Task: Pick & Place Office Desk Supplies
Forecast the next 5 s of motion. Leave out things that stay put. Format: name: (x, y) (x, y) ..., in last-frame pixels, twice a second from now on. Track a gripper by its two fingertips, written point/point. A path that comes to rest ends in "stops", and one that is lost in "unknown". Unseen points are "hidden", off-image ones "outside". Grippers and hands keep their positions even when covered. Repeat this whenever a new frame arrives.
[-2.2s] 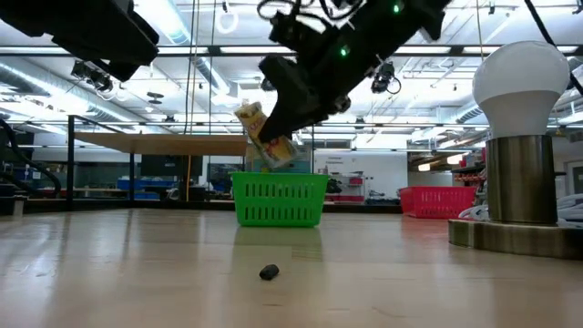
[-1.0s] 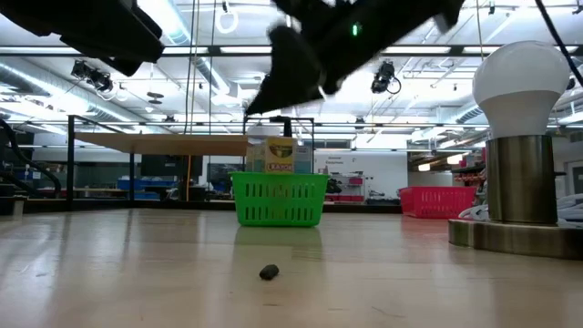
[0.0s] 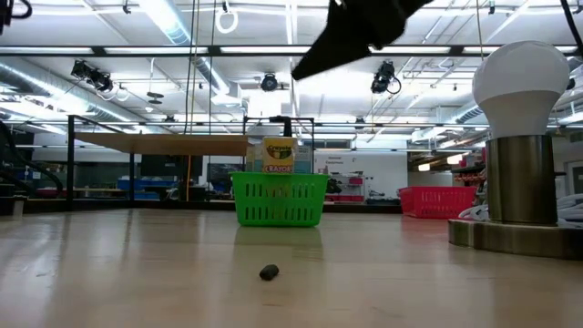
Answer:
yellow Crayola crayon box: (279, 172) (279, 172) (279, 172) (279, 172) (274, 172) (267, 159) (249, 96) (239, 70) (230, 89) (228, 105) (228, 107)
green plastic basket: (279, 199) (279, 199) (279, 199) (279, 199) (276, 198) (271, 185) (256, 122) (247, 92) (237, 105) (234, 118) (235, 120)
light blue box: (293, 177) (293, 177) (293, 177) (293, 177) (288, 176) (281, 164) (264, 103) (253, 77) (243, 95) (239, 110) (240, 111)
robot's left gripper: outside (115, 14)/(113, 13) (124, 28)/(123, 27) (130, 42)/(129, 42) (130, 41)/(129, 40) (130, 41)/(129, 41) (131, 41)/(130, 40) (133, 19)/(133, 19) (134, 6)/(133, 6) stops
robot's right gripper: (291, 75)/(294, 73) (331, 140)/(323, 140) (326, 144)/(314, 146) (312, 187)/(300, 185) (293, 213)/(287, 209) (292, 203)/(291, 202) (263, 113)/(263, 113) (258, 100)/(258, 100) (232, 105)/(232, 105) (237, 127)/(237, 127) (237, 128)/(237, 127)

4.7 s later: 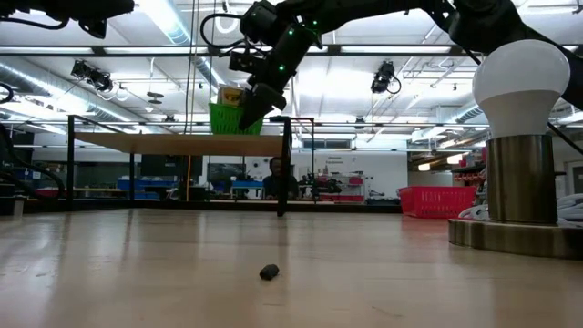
yellow Crayola crayon box: (230, 107) (228, 107) (226, 107) (224, 106) (223, 106) (221, 106) (221, 106) (211, 105) (194, 106) (189, 106) (176, 106)
green plastic basket: (236, 120) (234, 120) (232, 119) (232, 119) (232, 119) (232, 119) (231, 119) (221, 119) (210, 119) (206, 119) (198, 119)
light blue box: (240, 111) (239, 111) (238, 111) (237, 111) (237, 111) (237, 111) (236, 111) (228, 110) (215, 109) (210, 109) (198, 108)
robot's right gripper: (238, 128)/(238, 128) (236, 127)/(235, 126) (236, 127)/(235, 122) (227, 101)/(227, 96) (255, 92)/(255, 91) (272, 120)/(272, 120) (258, 125)/(258, 125) (249, 119)/(249, 119) (236, 121)/(236, 121) (235, 120)/(235, 120) (246, 131)/(246, 131)

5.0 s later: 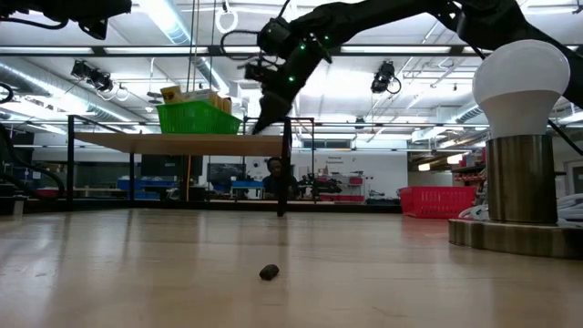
red plastic basket: (437, 201) (437, 201) (437, 201) (437, 201) (437, 201) (435, 196) (428, 183) (406, 148) (366, 105) (336, 98) (311, 96)
robot's left gripper: (130, 5)/(130, 4) (130, 6)/(130, 6) (130, 6)/(129, 5) (130, 7)/(129, 6) (129, 10)/(128, 9) (129, 10)/(129, 9) (130, 10)/(129, 10) (130, 10)/(129, 10) (130, 10)/(129, 10) (129, 10)/(128, 9) (128, 17)/(127, 16)
robot's right gripper: (246, 131)/(246, 131) (300, 90)/(300, 90) (381, 129)/(379, 130) (426, 174)/(421, 176) (431, 188)/(426, 191) (435, 202)/(434, 202) (432, 190)/(432, 190) (405, 156)/(404, 156) (358, 102)/(358, 102) (334, 103)/(334, 103) (317, 96)/(317, 95)

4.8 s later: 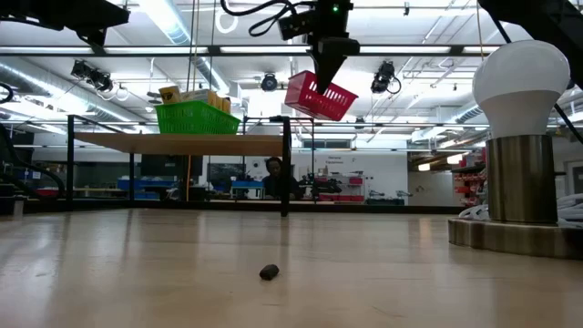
red plastic basket: (321, 97) (297, 94) (274, 92) (265, 94) (265, 100) (264, 105) (267, 112) (270, 118) stops
robot's left gripper: (128, 17)/(127, 16) (128, 17)/(128, 16) (128, 17)/(128, 16) (128, 18)/(127, 17) (128, 18)/(127, 17) (128, 18)/(127, 17) (128, 18)/(127, 17) (129, 15)/(127, 13) (131, 16)/(129, 14) (140, 28)/(140, 28) (166, 54)/(166, 54)
robot's right gripper: (320, 95)/(320, 94) (291, 88)/(291, 87) (265, 79)/(265, 79) (266, 105)/(266, 105) (270, 108)/(269, 108) (265, 107)/(265, 106) (259, 102)/(258, 101) (259, 104)/(256, 98) (245, 89)/(244, 84) (245, 88)/(245, 88) (294, 84)/(294, 84)

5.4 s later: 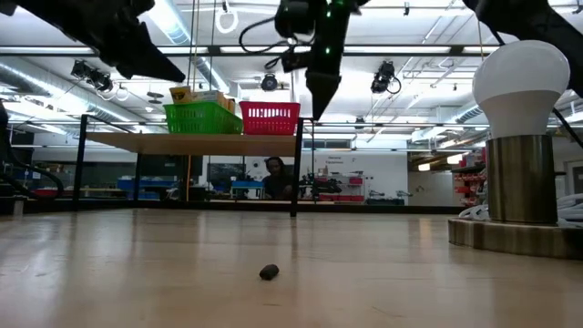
yellow Crayola crayon box: (184, 106) (173, 106) (163, 106) (152, 107) (144, 107) (137, 107) (134, 107) (130, 107) (125, 107) stops
green plastic basket: (202, 119) (191, 119) (179, 119) (169, 119) (161, 119) (154, 119) (149, 119) (144, 119) (139, 119) stops
red plastic basket: (270, 118) (253, 118) (237, 117) (222, 116) (213, 116) (207, 117) (202, 117) (198, 117) (194, 118) stops
light blue box: (205, 109) (195, 109) (185, 109) (175, 109) (167, 109) (160, 109) (157, 109) (152, 109) (148, 109) stops
robot's left gripper: (184, 77)/(184, 77) (181, 60)/(181, 59) (182, 58)/(182, 58) (182, 56)/(182, 56) (183, 54)/(183, 54) stops
robot's right gripper: (313, 117)/(313, 117) (281, 118)/(281, 118) (269, 132)/(269, 132) (252, 126)/(252, 126) (245, 123)/(245, 123) (235, 128)/(235, 128) (233, 126)/(233, 126) (232, 124)/(232, 124) (223, 128)/(223, 128) (232, 132)/(232, 132) (332, 79)/(332, 79)

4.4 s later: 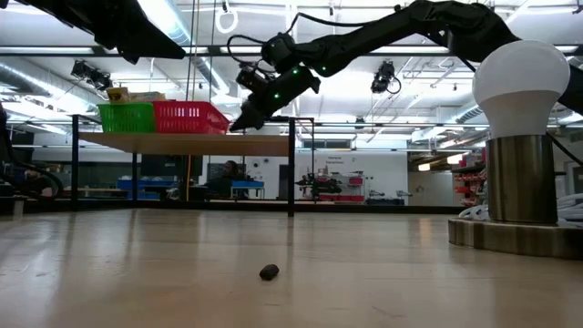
robot's left gripper: (184, 53)/(184, 53) (181, 52)/(181, 52) (181, 51)/(181, 51) (178, 48)/(178, 48) (178, 48)/(178, 48) (175, 46)/(175, 45) (173, 44)/(172, 44) (173, 44)/(172, 43) (168, 41)/(167, 41) stops
robot's right gripper: (225, 127)/(225, 127) (296, 99)/(296, 99) outside outside outside outside outside outside outside outside outside

